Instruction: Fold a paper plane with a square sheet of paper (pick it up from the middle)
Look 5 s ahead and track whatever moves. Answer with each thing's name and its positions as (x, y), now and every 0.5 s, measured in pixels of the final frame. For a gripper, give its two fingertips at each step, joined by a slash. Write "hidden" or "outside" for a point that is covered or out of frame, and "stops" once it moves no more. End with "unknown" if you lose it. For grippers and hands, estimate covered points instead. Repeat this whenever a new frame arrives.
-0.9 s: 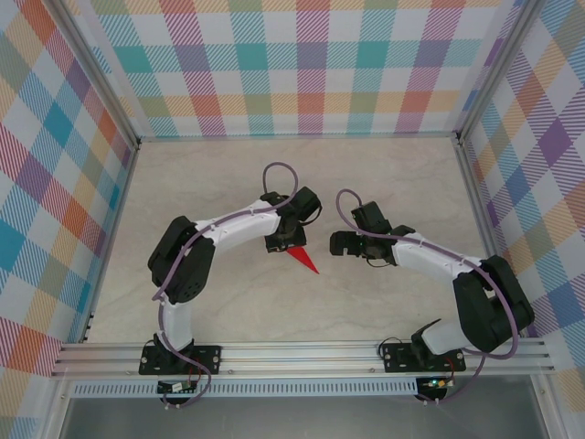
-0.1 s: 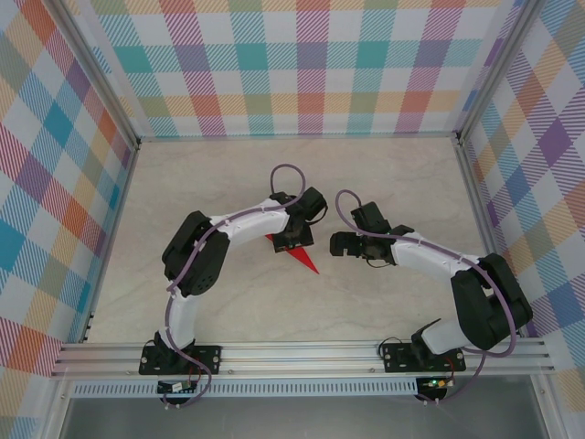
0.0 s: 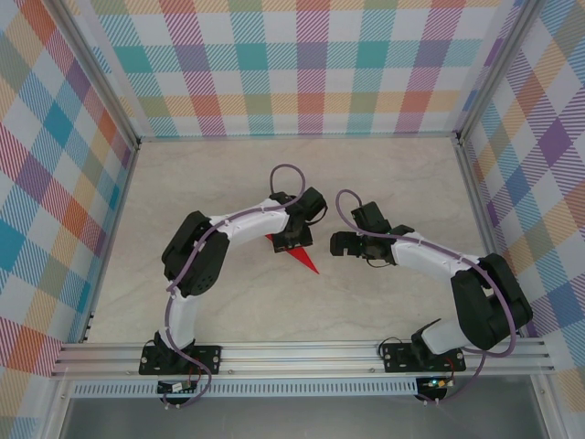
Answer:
red paper plane: (289, 244) (290, 244) (293, 234) (309, 232) (318, 239) (312, 249) stops
robot's left gripper: (284, 247)/(301, 243) (283, 248)/(291, 246) (288, 240)/(288, 240) (303, 223)/(303, 223) (307, 241)/(307, 241) (297, 252)/(298, 252) (297, 252)/(297, 252) (297, 252)/(297, 252) (297, 252)/(297, 252) (297, 252)/(297, 252) (290, 251)/(297, 248)
robot's right gripper: (337, 246)/(367, 247) (337, 246)/(367, 247) (339, 245)/(368, 247) (347, 228)/(376, 234) (334, 243)/(352, 249) (310, 249)/(321, 252) (304, 252)/(316, 254) (300, 262)/(316, 264) (305, 267)/(318, 267) (310, 264)/(316, 264) (309, 260)/(312, 260)

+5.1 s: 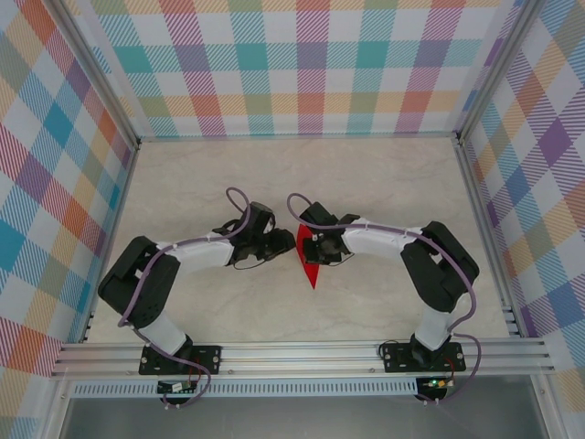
red paper plane: (310, 251) (310, 250) (310, 249) (311, 249) (309, 242) (304, 230) (299, 218) stops
robot's left gripper: (284, 248)/(293, 244) (244, 249)/(263, 238) (231, 257)/(257, 242) (229, 257)/(257, 242) (229, 258)/(257, 242) (220, 260)/(248, 244) (218, 261)/(246, 245) (214, 261)/(243, 245) (189, 234)/(220, 219) (160, 240)/(191, 227) (172, 224)/(203, 216)
robot's right gripper: (309, 259)/(312, 259) (308, 260)/(313, 260) (309, 260)/(312, 260) (313, 260)/(314, 260) (312, 259)/(313, 259) (297, 229)/(299, 229) (297, 227)/(300, 227) (291, 222)/(302, 222) (328, 188)/(362, 192) (403, 219)/(434, 231) (404, 216)/(436, 224)

